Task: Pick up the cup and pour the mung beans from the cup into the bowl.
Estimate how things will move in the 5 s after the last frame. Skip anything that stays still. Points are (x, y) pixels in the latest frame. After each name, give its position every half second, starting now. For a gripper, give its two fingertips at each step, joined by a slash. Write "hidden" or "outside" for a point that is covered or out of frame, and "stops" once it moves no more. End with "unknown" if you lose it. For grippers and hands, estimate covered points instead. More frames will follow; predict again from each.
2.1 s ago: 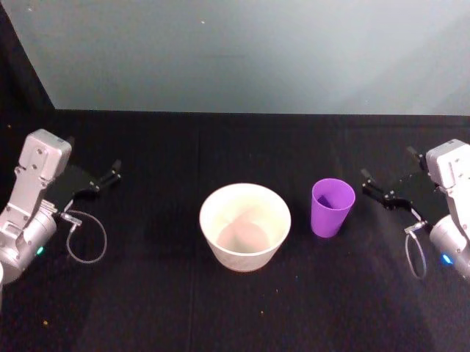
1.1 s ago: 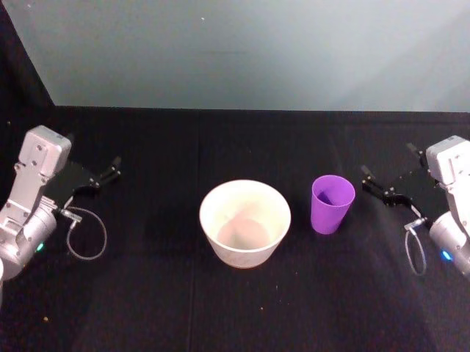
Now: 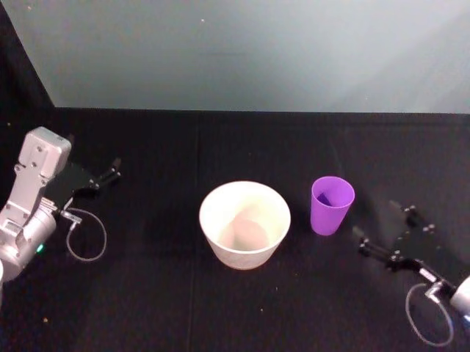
purple cup: (331, 206) (329, 204) (327, 202) (327, 200) (328, 198) (340, 186) (369, 159) (397, 131) stops
robot's right gripper: (355, 231)/(389, 205) (325, 216)/(357, 192) (309, 202)/(342, 179) (306, 200)/(340, 177) (309, 198)/(337, 179) (322, 181)/(348, 163) (362, 141)/(393, 120) (372, 130)/(403, 108) stops

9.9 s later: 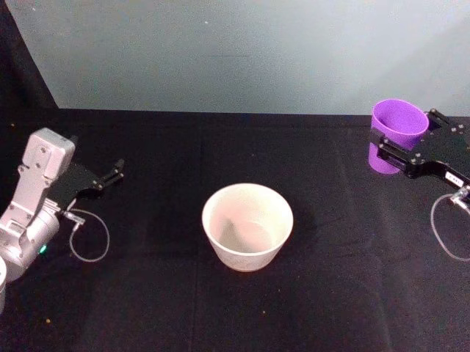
purple cup: (397, 135) (397, 135) (397, 134) (395, 132) (393, 131) (393, 132) (393, 133) (391, 133) (384, 130) (356, 130) (317, 134)
robot's right gripper: (371, 130)/(403, 108) (371, 130)/(403, 108) (371, 130)/(403, 108) (371, 130)/(403, 108) (371, 130)/(403, 108) (371, 130)/(403, 108) (371, 130)/(403, 108) (371, 130)/(403, 108) (370, 130)/(401, 108) (324, 124)/(352, 102) (284, 143)/(310, 114)

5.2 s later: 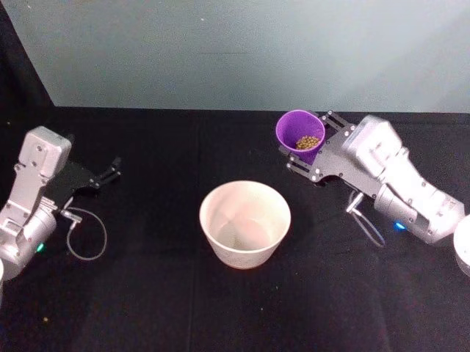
purple cup: (302, 136) (298, 154) (297, 159) (298, 163) (298, 166) (297, 168) (296, 170) (295, 169) (295, 165) (294, 160) (290, 161)
mung beans: (307, 145) (305, 157) (303, 164) (300, 168) (298, 173) (294, 178) (289, 183) (286, 184) (283, 183) (271, 192) (257, 209)
robot's right gripper: (284, 150)/(308, 118) (283, 171)/(297, 136) (283, 179)/(291, 146) (281, 178)/(284, 148) (281, 182)/(281, 154) (279, 187)/(277, 161) (278, 188)/(275, 164) (279, 187)/(274, 163) (279, 185)/(275, 161) (281, 179)/(276, 156) (276, 181)/(269, 159)

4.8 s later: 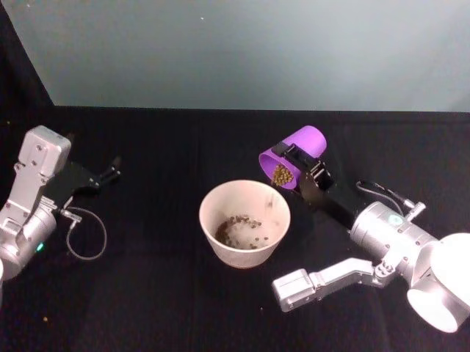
purple cup: (293, 157) (286, 168) (286, 171) (287, 167) (286, 167) (282, 170) (280, 168) (277, 167) (276, 166) (281, 160) (286, 154)
mung beans: (263, 198) (248, 224) (248, 227) (244, 228) (244, 229) (245, 231) (245, 233) stops
robot's right gripper: (279, 177)/(273, 154) (274, 186)/(267, 164) (274, 188)/(266, 167) (274, 186)/(266, 165) (275, 188)/(267, 166) (265, 194)/(257, 172) (267, 186)/(258, 165) (262, 185)/(251, 167) (263, 184)/(250, 167) (263, 179)/(249, 166) (271, 174)/(262, 154)

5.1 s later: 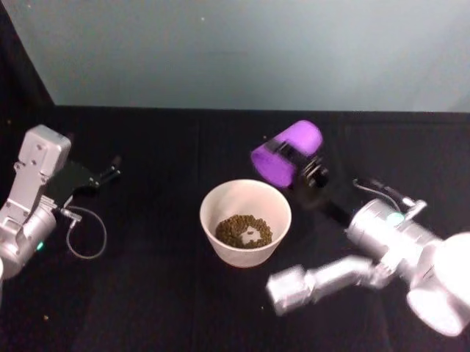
purple cup: (287, 153) (309, 155) (324, 168) (327, 196) (328, 209) (328, 213) (330, 213) stops
robot's right gripper: (277, 172)/(273, 147) (305, 161)/(323, 126) (308, 181)/(329, 148) (311, 203)/(331, 174) (312, 213)/(332, 189) (311, 212)/(332, 189) (309, 216)/(336, 186) (315, 202)/(346, 169) (350, 158)/(391, 131) (380, 142)/(429, 123) (381, 143)/(431, 124)

